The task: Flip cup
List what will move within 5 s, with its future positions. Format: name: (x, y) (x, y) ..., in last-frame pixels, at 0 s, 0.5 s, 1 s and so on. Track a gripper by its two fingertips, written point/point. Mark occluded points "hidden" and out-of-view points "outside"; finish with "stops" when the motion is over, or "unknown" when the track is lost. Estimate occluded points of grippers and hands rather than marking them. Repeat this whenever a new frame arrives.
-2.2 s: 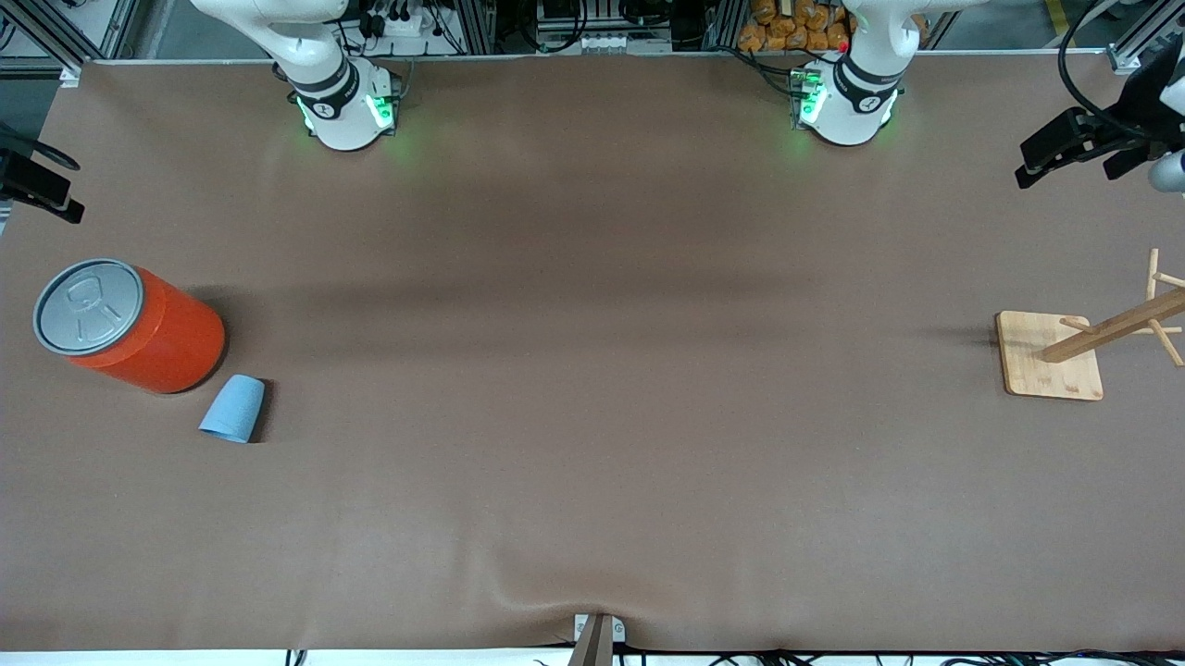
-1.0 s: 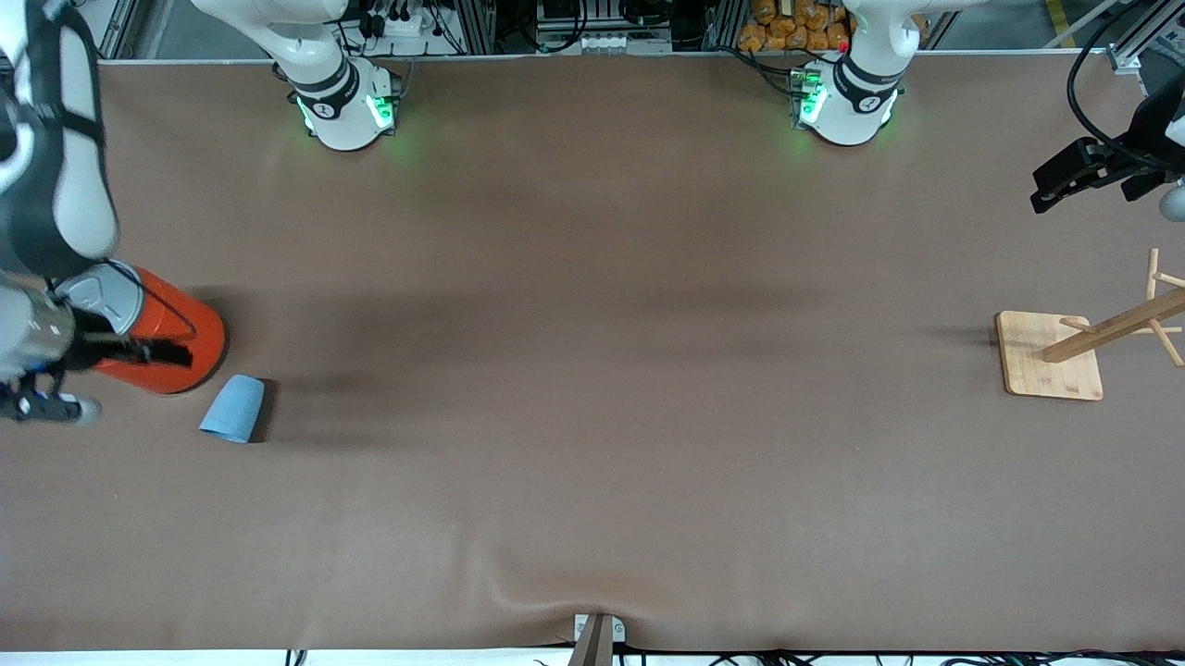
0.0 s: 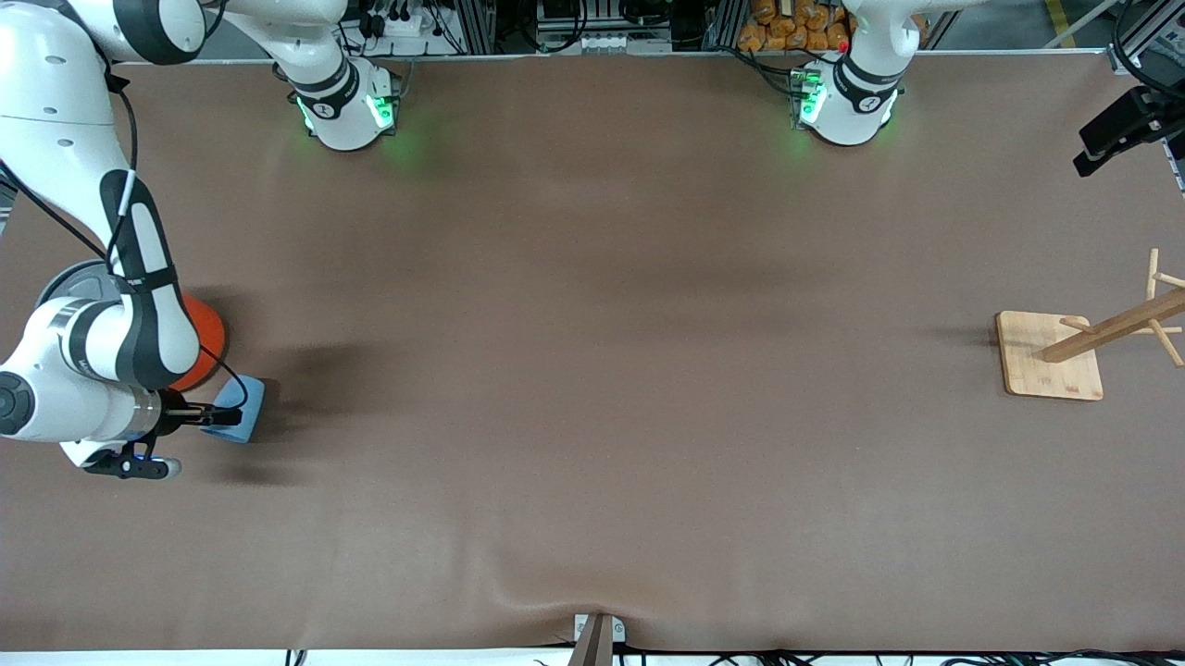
light blue cup: (233, 409) (233, 409) (232, 409) (230, 409) (180, 414) (297, 418) (448, 388) (529, 358) (585, 325) (578, 334) (575, 340)
robot's left gripper: (1083, 169)/(1171, 150) (1102, 169)/outside (1106, 162)/outside (1120, 158)/outside (1118, 159)/outside (1116, 159)/outside (1115, 159)/outside (1109, 164)/outside (1044, 216)/(1121, 202) (909, 268)/(974, 262) (833, 315)/(881, 307)
robot's right gripper: (187, 412)/(236, 416) (205, 418)/(252, 422) (214, 416)/(259, 420) (216, 418)/(255, 420) (162, 430)/(208, 421) (284, 444)/(324, 414) (443, 413)/(469, 373) (529, 378)/(538, 335) (599, 344)/(595, 306) (587, 358)/(584, 320) (585, 365)/(582, 321)

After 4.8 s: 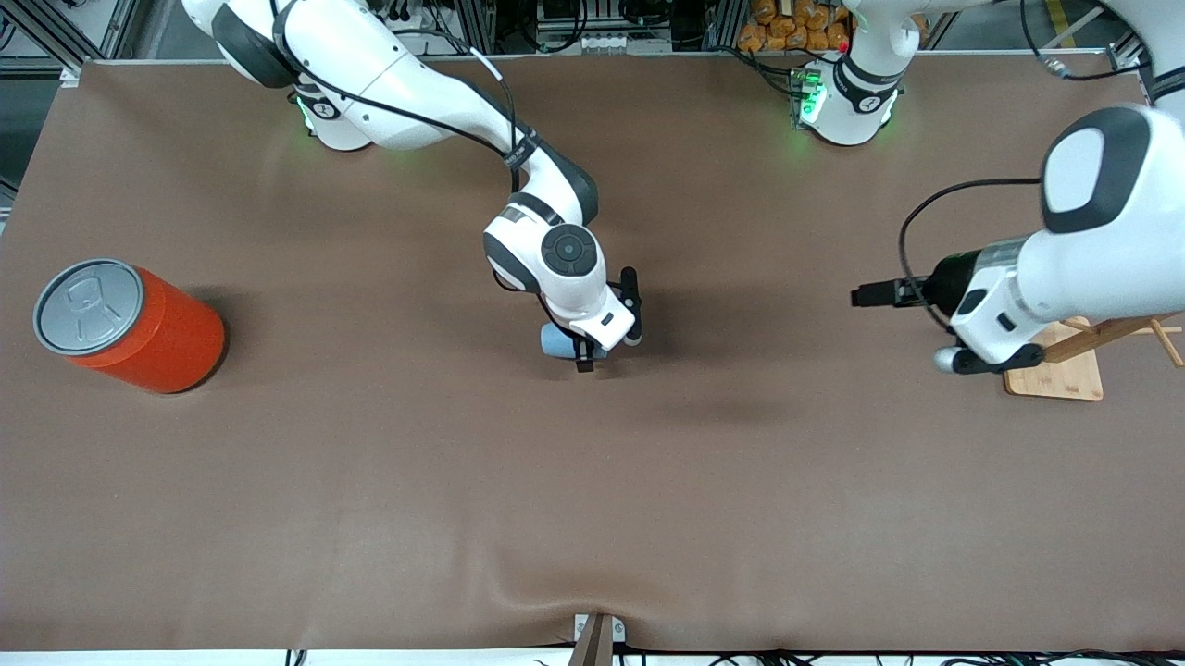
light blue cup: (574, 340) (577, 340) (579, 340) (581, 340) (581, 340) (579, 342) (573, 346) (565, 351) (613, 387) (662, 424) (730, 417)
robot's left gripper: (854, 299)/(908, 293) (794, 333)/(830, 319) (720, 348)/(745, 327) (643, 369)/(654, 351) (613, 364)/(622, 350) (593, 364)/(601, 352) (581, 356)/(581, 355) (586, 368)/(586, 367) (633, 413)/(634, 413) (687, 436)/(688, 435) (773, 457)/(774, 456)
robot's right gripper: (586, 361)/(583, 321) (590, 363)/(587, 318) (573, 348)/(577, 296) (431, 377)/(460, 325) (306, 371)/(350, 325) (240, 313)/(297, 285) (208, 290)/(271, 274) (140, 276)/(208, 266) (99, 234)/(171, 225) (65, 189)/(138, 183) (53, 179)/(132, 180)

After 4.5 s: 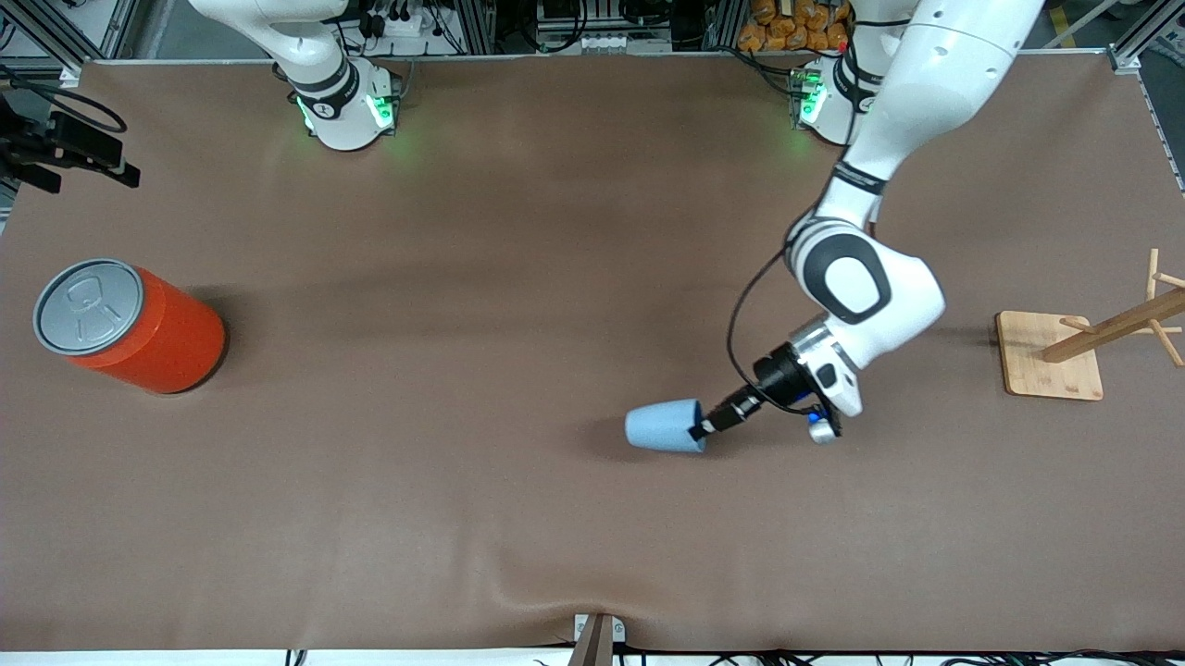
light blue cup: (667, 427) (736, 416) (805, 405) (858, 394) (855, 384) stops
robot's left gripper: (695, 439)/(696, 438) (780, 455)/(781, 455) (865, 425)/(867, 424) (860, 407)/(862, 406) (857, 399)/(859, 398) (858, 402)/(861, 399) (846, 411)/(868, 389) (855, 425)/(894, 387) (904, 403)/(957, 367) (994, 339)/(1063, 315) (994, 268)/(1066, 249)
robot's right gripper: (64, 185)/(137, 180) (51, 180)/(130, 182) (37, 197)/(117, 199) (21, 205)/(100, 202) (27, 222)/(104, 221) (32, 222)/(109, 226) (23, 232)/(103, 236) (24, 236)/(105, 240) (45, 239)/(125, 241) stops

